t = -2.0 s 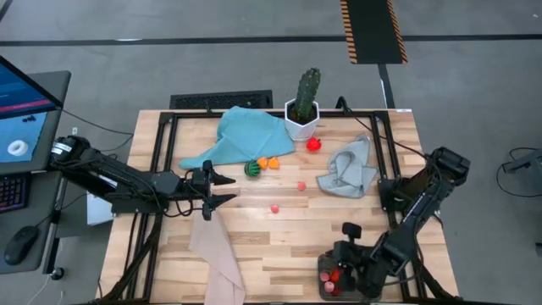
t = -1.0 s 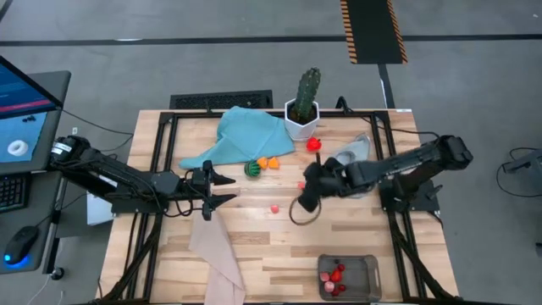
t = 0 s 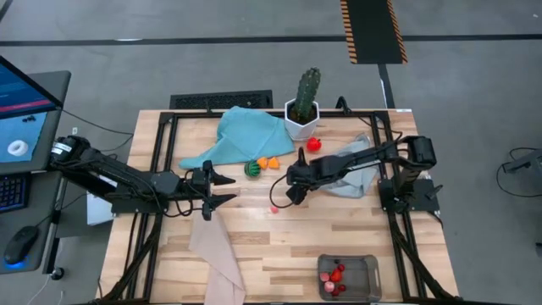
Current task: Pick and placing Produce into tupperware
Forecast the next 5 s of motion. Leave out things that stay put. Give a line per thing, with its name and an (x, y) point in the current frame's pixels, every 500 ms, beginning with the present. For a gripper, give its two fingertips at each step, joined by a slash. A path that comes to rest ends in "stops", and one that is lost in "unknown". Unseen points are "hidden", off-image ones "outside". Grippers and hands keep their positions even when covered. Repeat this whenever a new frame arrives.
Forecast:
small pink peach: hidden hidden hidden hidden hidden (314, 218) (329, 252) (330, 270) (327, 275) stops
robot's right gripper: (297, 189)/(307, 180) (296, 191)/(306, 182) (300, 188)/(302, 186) (303, 193)/(305, 189) (296, 209)/(297, 204) (313, 221)/(314, 215) (333, 263)/(334, 258) (329, 275)/(331, 267) (324, 272)/(326, 257) (306, 237)/(306, 220) (284, 219)/(281, 204)

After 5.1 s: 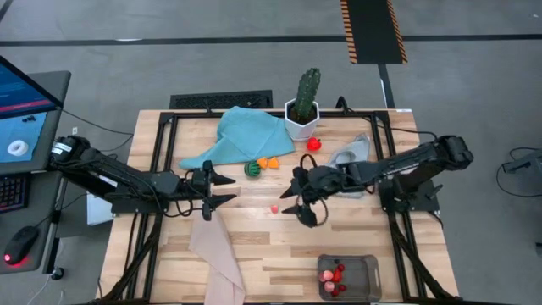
small pink peach: (274, 208) (274, 208) hidden hidden (274, 207) (289, 221) (314, 246) (333, 266) (327, 268) hidden (324, 267)
robot's right gripper: (282, 212)/(281, 198) (277, 211)/(280, 200) (272, 208)/(278, 197) (273, 210)/(278, 200) (273, 209)/(275, 206) (281, 220)/(282, 214) (317, 246)/(317, 239) (332, 270)/(333, 263) (329, 271)/(332, 261) (312, 256)/(313, 241) (282, 262)/(274, 246)

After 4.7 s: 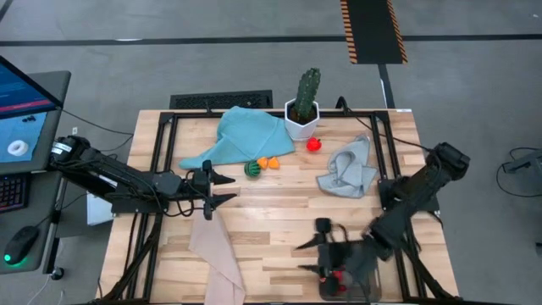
robot's right gripper: (298, 263)/(296, 246) (276, 233)/(271, 218) (312, 229)/(297, 217) (327, 187)/(317, 175) (337, 141)/(342, 134) (337, 149)/(344, 144) (319, 152)/(332, 146) (312, 146)/(328, 140) (307, 146)/(323, 137) (309, 151)/(325, 142) (307, 152)/(322, 144)

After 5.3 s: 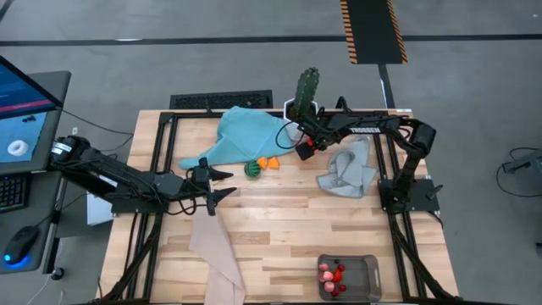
red pomegranate: (310, 144) (305, 145) (303, 146) (302, 148) (300, 148) (299, 149) (298, 151) (296, 151) (294, 155) (293, 157) hidden
robot's right gripper: (308, 151)/(320, 145) (307, 153)/(316, 148) (305, 157)/(313, 151) (298, 155)/(312, 143) (297, 153)/(311, 141) (296, 154)/(309, 142) (295, 160)/(308, 148) (290, 157)/(302, 146) (292, 157)/(302, 148) (290, 173)/(299, 163) (300, 201)/(309, 189)

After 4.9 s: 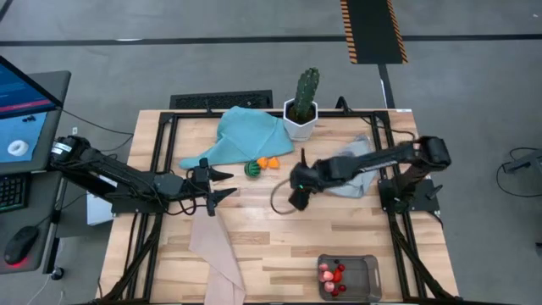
red pomegranate: hidden hidden (343, 261) (350, 273) (351, 268) stops
robot's right gripper: (296, 193)/(304, 181) (317, 238)/(324, 224) (338, 275)/(346, 261) (341, 283)/(354, 266) (331, 273)/(340, 254) (283, 239)/(290, 218) (257, 196)/(268, 181) (260, 195)/(268, 175) (312, 213)/(311, 188) (347, 229)/(338, 203) (337, 198)/(334, 176)

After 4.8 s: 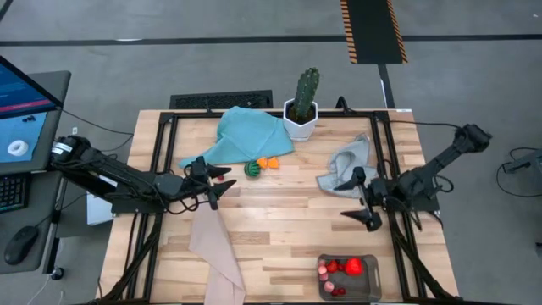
robot's left gripper: (232, 169)/(237, 180) (232, 168)/(236, 178) (233, 164)/(240, 171) (237, 166)/(246, 172) (238, 174)/(248, 175) (234, 179)/(245, 179) (243, 175)/(257, 175) (244, 173)/(263, 172) stops
robot's right gripper: (341, 214)/(334, 190) (337, 181)/(338, 161) (337, 172)/(341, 155) (337, 172)/(341, 155) (337, 172)/(341, 155) (337, 172)/(341, 155) (337, 173)/(340, 155) (336, 175)/(340, 157) stops

